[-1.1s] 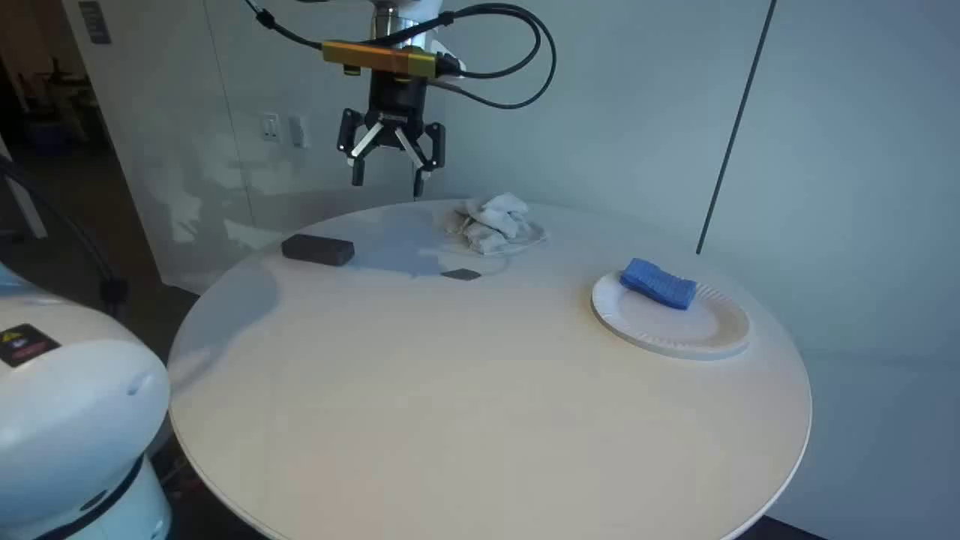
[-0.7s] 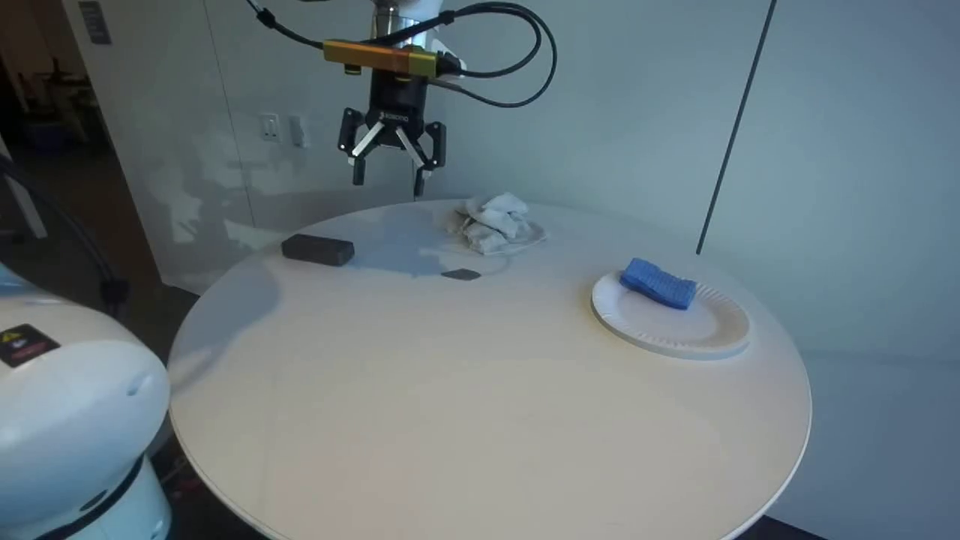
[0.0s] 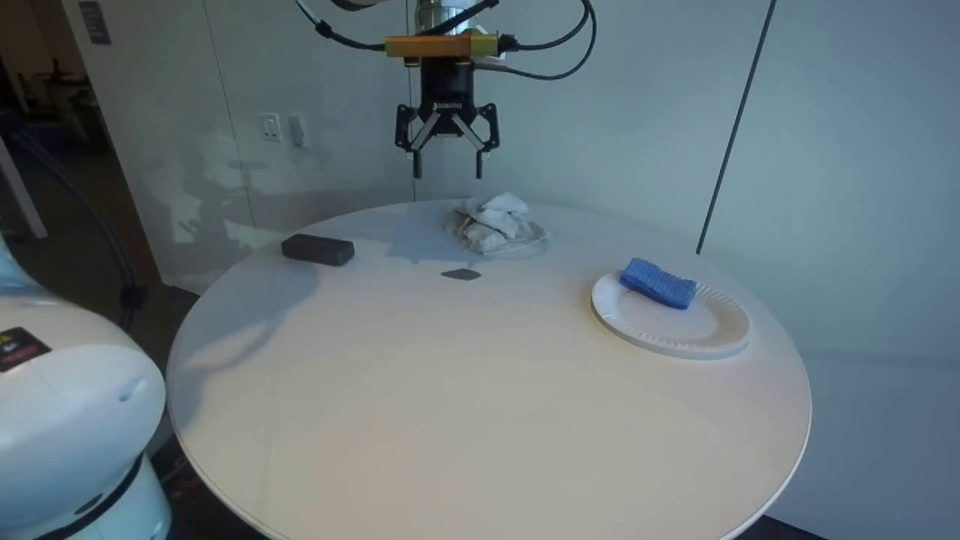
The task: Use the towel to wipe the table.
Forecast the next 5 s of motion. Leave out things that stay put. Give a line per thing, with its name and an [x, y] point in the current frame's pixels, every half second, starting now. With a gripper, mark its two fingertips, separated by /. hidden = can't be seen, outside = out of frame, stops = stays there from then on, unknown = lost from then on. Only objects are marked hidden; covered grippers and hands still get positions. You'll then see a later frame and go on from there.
white towel: [495, 225] [495, 225] [495, 225] [500, 227] [505, 229] [490, 243] [461, 267] [486, 248] [498, 243] [488, 250] [456, 260]
gripper: [478, 180]/[421, 180] [505, 168]/[460, 172] [493, 220]/[455, 223] [521, 231]/[496, 237] [504, 239]/[498, 239] [480, 231]/[479, 231] [429, 289]/[429, 288] [485, 259]/[485, 259] [483, 248]/[483, 248] [481, 265]/[481, 264] [437, 273]/[437, 273]

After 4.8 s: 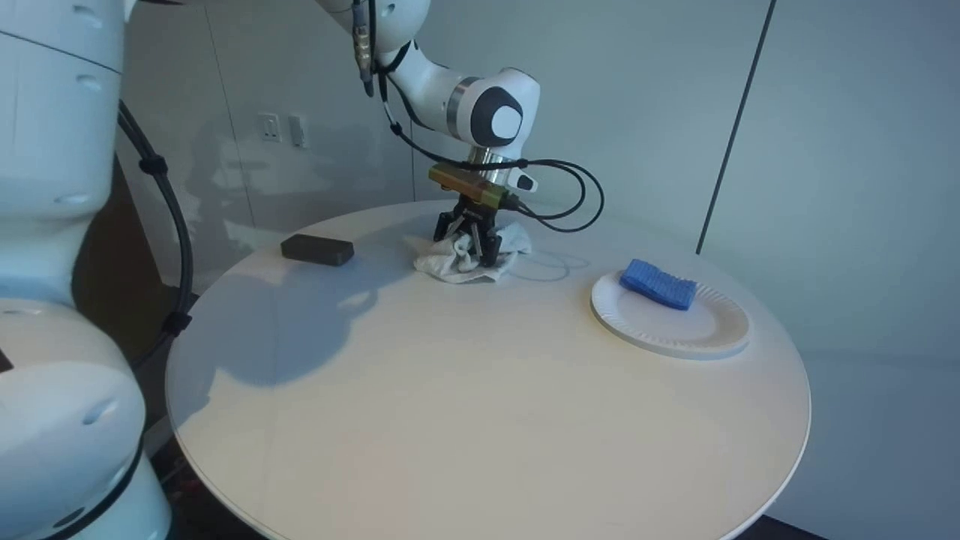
white towel: [473, 255] [435, 267] [456, 287] [451, 259] [455, 248] [466, 261] [471, 275] [499, 274] [500, 243] [497, 213] [495, 212]
gripper: [458, 270]/[457, 270] [412, 281]/[412, 281] [435, 306]/[435, 306] [469, 270]/[469, 270] [439, 264]/[438, 263] [455, 279]/[455, 279] [452, 298]/[452, 297] [489, 297]/[489, 297] [489, 248]/[489, 248] [503, 207]/[503, 207] [493, 203]/[484, 204]

